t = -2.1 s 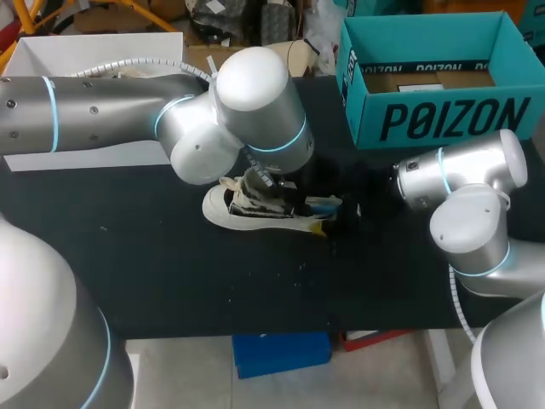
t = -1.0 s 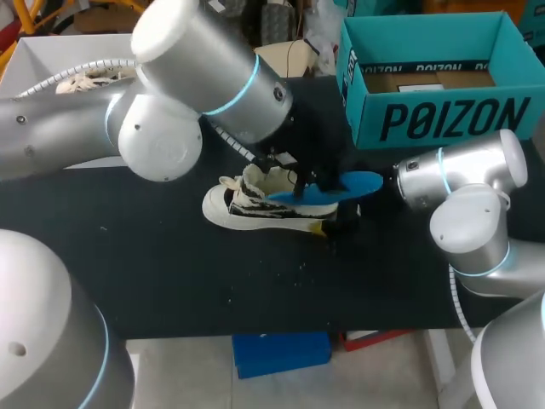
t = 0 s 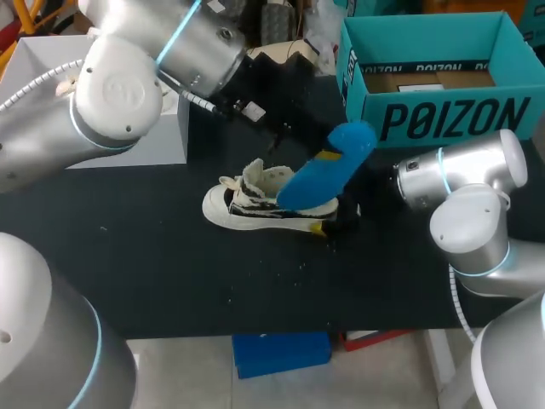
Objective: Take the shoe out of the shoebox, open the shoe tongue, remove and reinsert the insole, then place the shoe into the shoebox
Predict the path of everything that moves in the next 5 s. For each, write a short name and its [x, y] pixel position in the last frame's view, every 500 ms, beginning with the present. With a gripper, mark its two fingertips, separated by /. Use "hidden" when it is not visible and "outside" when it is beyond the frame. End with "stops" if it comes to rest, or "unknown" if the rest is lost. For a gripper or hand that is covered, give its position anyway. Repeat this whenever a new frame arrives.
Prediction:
blue and white insole: [327, 168] [329, 161] [334, 147] [350, 135] [373, 133] [378, 135] stops
robot's left gripper: [342, 151]/[342, 154] [333, 134]/[332, 136] [322, 111]/[320, 113] [345, 101]/[343, 103] [366, 88]/[363, 92] [361, 97]/[358, 100] stops
robot's right gripper: [308, 228]/[313, 201] [308, 228]/[313, 201] [308, 228]/[313, 201] [308, 228]/[313, 201] [308, 228]/[313, 201] [309, 228]/[313, 201] [322, 221]/[326, 192] [323, 216]/[323, 186] [317, 223]/[317, 192] [312, 230]/[313, 199] [303, 228]/[305, 196]

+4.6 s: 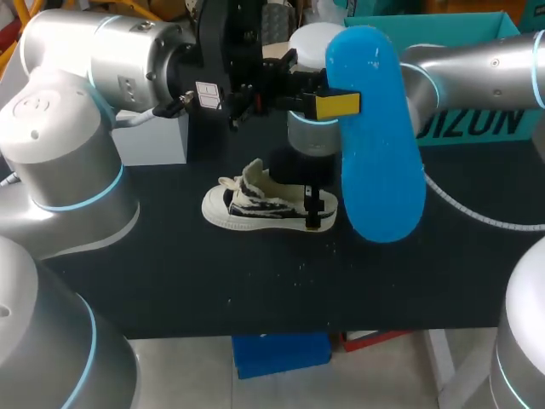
robot's right gripper: [311, 230]/[312, 198] [301, 226]/[303, 194] [302, 225]/[305, 192] [306, 230]/[309, 197] [313, 231]/[316, 199] [325, 225]/[323, 192] [326, 197]/[322, 167] [301, 198]/[300, 167] [283, 201]/[282, 172] [277, 199]/[278, 190] [279, 195]/[279, 194]

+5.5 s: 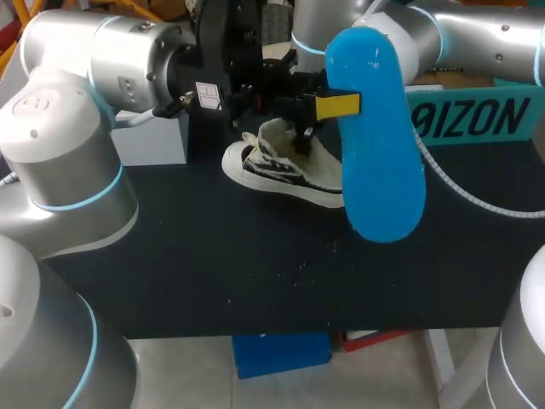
black and cream sneaker: [288, 167] [299, 162] [310, 156] [309, 170] [307, 185] stops
blue and white insole: [376, 136] [376, 136] [376, 136] [376, 136] [376, 136] [376, 136] [376, 136] [376, 136] [376, 136] [376, 136] [359, 165]
robot's left gripper: [360, 98]/[358, 101] [360, 98]/[358, 101] [360, 98]/[358, 101] [360, 98]/[358, 101] [360, 98]/[358, 101] [360, 98]/[358, 101] [360, 98]/[358, 101] [360, 98]/[358, 101] [360, 98]/[358, 101] [360, 98]/[358, 101] [351, 138]/[349, 143]
robot's right gripper: [301, 160]/[301, 160] [325, 154]/[325, 154] [334, 154]/[334, 154] [323, 177]/[324, 177] [304, 168]/[327, 168] [294, 147]/[337, 149] [315, 136]/[356, 147] [327, 125]/[358, 150] [339, 116]/[354, 147] [345, 122]/[346, 155] [344, 123]/[343, 155]

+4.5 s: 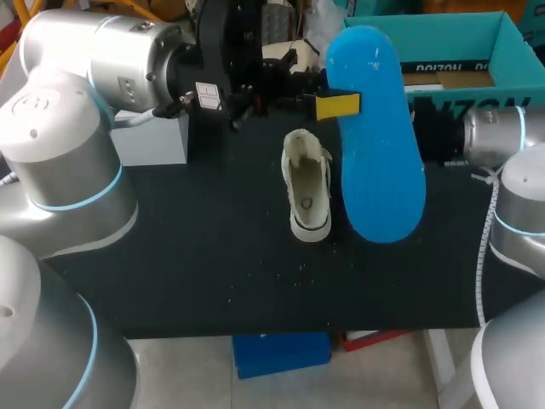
blue and white insole: [376, 136] [359, 165] [357, 181] [356, 212] [340, 230] [325, 227] [312, 220] [295, 211] [285, 214] [286, 220] [291, 223]
robot's left gripper: [360, 98]/[358, 101] [351, 138]/[349, 143] [351, 159]/[349, 162] [356, 184]/[354, 188] [342, 233]/[341, 237] [335, 231]/[334, 235] [325, 239]/[324, 242] [308, 236]/[307, 239] [297, 242]/[296, 245] [295, 247]/[295, 250] [293, 251]/[294, 253]

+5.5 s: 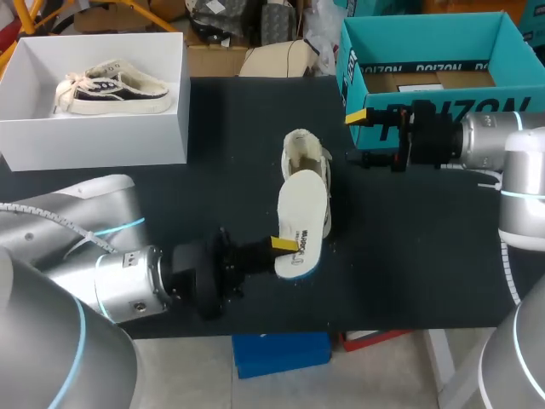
blue and white insole: [301, 224] [307, 216] [290, 203] [290, 207] [287, 194] [280, 180] [280, 174] [271, 167] [254, 149] [251, 121] [241, 105]
robot's left gripper: [297, 249]/[298, 252] [307, 242]/[307, 245] [295, 214]/[296, 218] [294, 217]/[296, 221] [292, 189]/[293, 194] [278, 172]/[280, 175] [285, 174]/[288, 177] [274, 164]/[276, 167] [260, 133]/[263, 135] [261, 96]/[264, 99] [241, 76]/[244, 77]

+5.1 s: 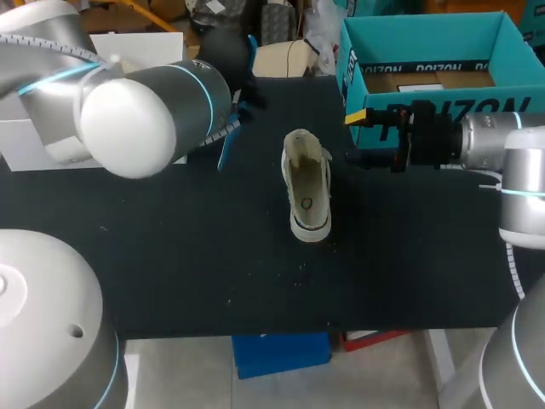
blue and white insole: [238, 102] [234, 109] [229, 114] [228, 118] [230, 127] [225, 120] [221, 102] [216, 82] [209, 70] [201, 69] [199, 61]
robot's left gripper: [243, 73]/[246, 75] [251, 84]/[255, 86] [240, 89]/[243, 91] [244, 90]/[246, 93] [247, 113]/[248, 116] [244, 113]/[246, 117] [242, 89]/[243, 93] [235, 63]/[237, 66] [227, 58]/[228, 61] [214, 48]/[216, 50] [215, 46]/[217, 49]

